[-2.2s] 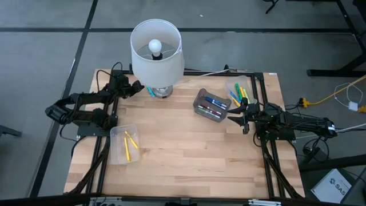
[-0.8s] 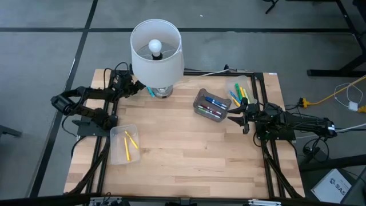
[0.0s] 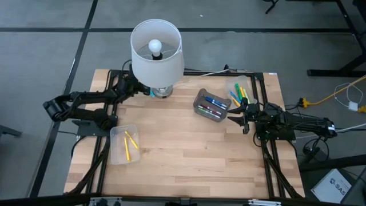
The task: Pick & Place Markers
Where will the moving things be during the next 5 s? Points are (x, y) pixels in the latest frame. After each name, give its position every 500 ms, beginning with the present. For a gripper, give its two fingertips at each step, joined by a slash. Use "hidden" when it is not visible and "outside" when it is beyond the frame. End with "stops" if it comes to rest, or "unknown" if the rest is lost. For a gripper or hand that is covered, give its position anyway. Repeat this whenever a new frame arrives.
teal marker: (149, 90) (149, 90) (149, 90) (149, 90) (152, 92) (154, 94) (156, 96) (160, 98) (163, 100) stops
robot's left gripper: (144, 83)/(145, 84) (142, 82)/(142, 82) (143, 82)/(143, 82) (143, 83)/(143, 83) (145, 85)/(145, 85) (148, 89)/(148, 89) (154, 94)/(154, 94) (163, 109)/(163, 109) (157, 98)/(157, 98) (152, 94)/(152, 94) (154, 94)/(154, 94)

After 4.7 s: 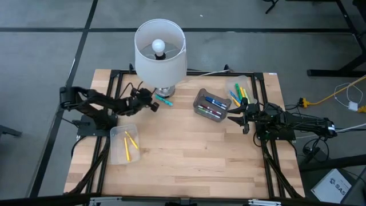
teal marker: (164, 100) (164, 100) (170, 103) (176, 106) (178, 108) (178, 108) hidden hidden hidden hidden (179, 116)
robot's left gripper: (153, 94)/(153, 94) (156, 94)/(156, 94) (162, 100)/(162, 100) (171, 117)/(171, 117) (163, 122)/(163, 122) (176, 118)/(175, 122) (183, 110)/(183, 116) (183, 107)/(183, 113) (178, 110)/(178, 115) (179, 114)/(179, 116) (182, 116)/(181, 118)

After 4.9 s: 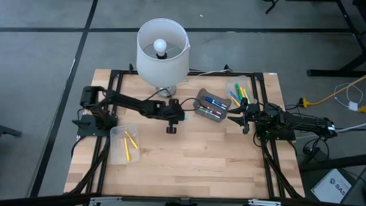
teal marker: (180, 116) (177, 117) (175, 116) (175, 115) (182, 112) (187, 111) (188, 112) (188, 112) (189, 111) (192, 107) (199, 102)
robot's left gripper: (181, 116)/(181, 118) (180, 116)/(180, 118) (176, 116)/(176, 119) (177, 114)/(177, 116) (183, 112)/(183, 115) (190, 109)/(190, 111) (190, 110)/(190, 113) (190, 110)/(190, 113) (189, 108)/(190, 115) (176, 107)/(177, 115) (157, 111)/(156, 119)
robot's right gripper: (227, 117)/(227, 112) (227, 117)/(227, 111) (227, 117)/(227, 111) (232, 109)/(231, 105) (223, 111)/(223, 106) (197, 118)/(197, 111) (184, 118)/(184, 111) (183, 116)/(183, 113) (183, 116)/(184, 113) (185, 112)/(185, 109) (196, 104)/(197, 102)

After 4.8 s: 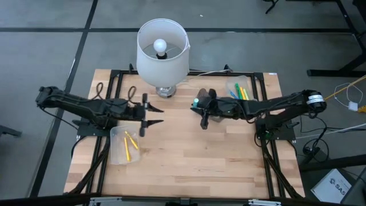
teal marker: (195, 104) (206, 99) (216, 95) (223, 94) (230, 92) (233, 92) stops
robot's left gripper: (165, 111)/(165, 119) (149, 117)/(148, 124) (145, 115)/(144, 122) (145, 113)/(145, 120) (145, 108)/(145, 114) stops
robot's right gripper: (190, 107)/(191, 105) (204, 101)/(206, 99) (218, 95)/(219, 93) (235, 91)/(237, 90) (237, 94)/(241, 92) (233, 99)/(240, 96) (218, 107)/(221, 101) (223, 115)/(222, 108) (233, 118)/(231, 109) (229, 112)/(230, 104) (229, 110)/(231, 102)

